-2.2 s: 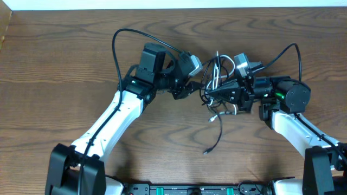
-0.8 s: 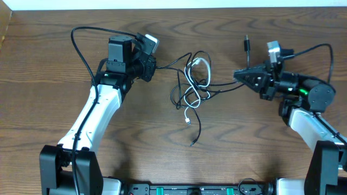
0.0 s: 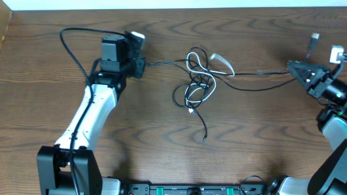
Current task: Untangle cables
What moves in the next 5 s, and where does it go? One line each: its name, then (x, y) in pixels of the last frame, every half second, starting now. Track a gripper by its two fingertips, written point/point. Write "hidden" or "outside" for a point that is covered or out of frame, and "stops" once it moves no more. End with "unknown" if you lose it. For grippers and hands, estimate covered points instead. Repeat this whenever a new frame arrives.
white cable: (205, 77) (191, 84) (186, 84) (182, 84) (181, 84) (180, 84) (181, 85) (183, 86) (197, 77) (234, 67) (265, 64)
short black cable: (183, 70) (170, 71) (167, 72) (164, 74) (164, 74) (164, 74) (164, 74) (163, 76) (162, 77) (158, 80) (158, 79)
long black cable: (218, 87) (219, 89) (208, 92) (198, 95) (196, 96) (196, 96) (196, 96) (196, 97) (198, 98) (199, 98) (206, 94)
robot's left gripper: (137, 55)/(139, 55) (115, 60)/(116, 61) (114, 59)/(116, 59) (124, 47)/(125, 47) (124, 48)/(126, 48) (124, 49)/(126, 50) (125, 50)/(126, 50) (123, 52)/(124, 52) (112, 57)/(113, 57) (96, 63)/(98, 63) (94, 64)/(96, 64)
robot's right gripper: (290, 66)/(290, 66) (302, 68)/(302, 68) (300, 69)/(300, 67) (254, 76)/(253, 69) (194, 96)/(203, 86) (173, 107)/(189, 89) (171, 105)/(182, 92) (176, 95)/(176, 95) (219, 55)/(219, 55) (290, 43)/(290, 43) (344, 41)/(344, 41)

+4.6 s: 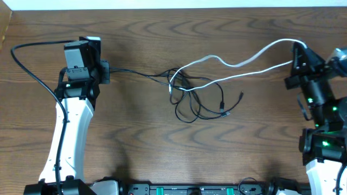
white cable: (241, 66) (271, 63) (300, 66) (312, 72) (307, 61) (282, 53) (248, 48) (234, 46) (236, 36) (240, 41) (258, 52)
short black cable: (157, 81) (158, 79) (156, 84) (155, 87) (162, 87) (172, 89) (184, 92) (189, 96) (189, 96) (188, 92) (187, 89)
long black cable: (200, 97) (208, 93) (205, 92) (204, 92) (205, 92) stops
robot's left gripper: (94, 63)/(96, 63) (94, 64)/(96, 64) (94, 65)/(96, 65) (94, 65)/(96, 65) (107, 64)/(108, 64) (136, 64)/(137, 64) (154, 68)/(156, 68) (163, 70)/(164, 71) (163, 70)/(164, 71) (161, 65)/(162, 65) (156, 60)/(157, 61)
robot's right gripper: (297, 43)/(297, 43) outside outside outside outside (305, 24)/(305, 24) (259, 21)/(259, 21) (241, 18)/(241, 18) (251, 2)/(251, 2) (253, 13)/(253, 13) (273, 24)/(273, 24)

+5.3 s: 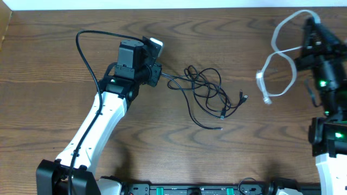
white cable: (283, 56) (322, 85) (346, 103) hidden hidden hidden hidden hidden hidden hidden hidden
short black cable: (186, 89) (186, 91) (186, 92) (186, 92) (186, 92) (186, 92) (186, 92) (186, 91) (168, 85) (146, 83) (129, 85)
long black cable: (207, 91) (207, 91) (207, 91) (207, 91) (207, 91) (207, 91) (207, 91) (209, 91) (229, 88) (246, 88) (254, 90)
robot's left gripper: (155, 62)/(157, 63) (155, 63)/(157, 63) (155, 66)/(156, 67) (155, 66)/(156, 67) (155, 66)/(156, 67) (155, 66)/(156, 67) (155, 66)/(156, 67) (155, 66)/(156, 67) (122, 62)/(123, 62) (75, 69)/(77, 69) (44, 83)/(46, 82)
robot's right gripper: (312, 20)/(312, 20) outside outside outside outside (305, 61)/(322, 69) (229, 65)/(245, 63) (213, 83)/(217, 83) (242, 77)/(242, 77) (276, 76)/(276, 76) (298, 80)/(298, 80)

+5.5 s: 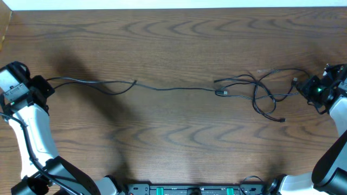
short black cable: (112, 87) (115, 71) (103, 42) (112, 48) (97, 54) (81, 61) (67, 68) (57, 77) (38, 93) (39, 81) (62, 66)
long black cable: (262, 92) (254, 88) (240, 88) (220, 92) (213, 96) (207, 100) (202, 103) stops
robot's left gripper: (36, 87)/(37, 87) (50, 53)/(52, 52) (42, 1)/(43, 1) (64, 13)/(65, 13) (67, 15)/(68, 15) (17, 39)/(18, 38) (3, 59)/(4, 58) outside outside outside (11, 67)/(18, 61)
robot's right gripper: (300, 84)/(300, 84) (288, 76)/(288, 76) (263, 74)/(263, 74) (230, 78)/(230, 78) (217, 97)/(217, 97) (219, 100)/(219, 100) (219, 98)/(219, 98) (219, 96)/(219, 96) (219, 94)/(219, 94) (219, 91)/(219, 91) (219, 91)/(219, 91)

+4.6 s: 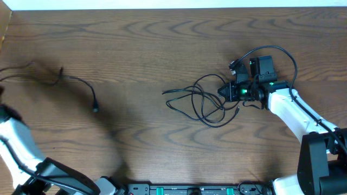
short black cable: (40, 77) (67, 63) (72, 71) (74, 83) stops
long black cable: (202, 101) (202, 101) (202, 101) (202, 100) (202, 100) (202, 100) (202, 101) (201, 99) (195, 95) (197, 91) (223, 73)
robot's left gripper: outside (11, 73)/(25, 61) (34, 95)/(52, 79) (57, 106)/(74, 88) (74, 87)/(94, 75) (110, 79)/(133, 79) (116, 81)/(139, 82) (116, 82)/(139, 83) (116, 84)/(140, 85) stops
robot's right gripper: (219, 91)/(219, 91) (219, 91)/(219, 91) (218, 89)/(218, 89) (218, 88)/(218, 88) (216, 87)/(220, 87) (204, 96)/(218, 88) (196, 112)/(209, 98) (191, 103)/(207, 87) (186, 107)/(195, 98) (197, 94)/(197, 94) (224, 76)/(224, 76)

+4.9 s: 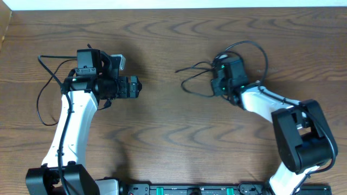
long black cable: (215, 76) (255, 60) (306, 50) (333, 50) (336, 52) (333, 55) (332, 75) (331, 83) stops
robot's left gripper: (118, 85)/(141, 86) (132, 85)/(154, 90) (156, 87)/(176, 98) (163, 85)/(182, 98) stops
robot's right gripper: (218, 78)/(218, 78) (257, 62)/(257, 62) (310, 54)/(310, 54) outside (345, 49)/(345, 49) (334, 44)/outside (337, 49)/outside (329, 58)/outside (306, 92)/(327, 109) (301, 89)/(320, 106) (315, 97)/(341, 112)

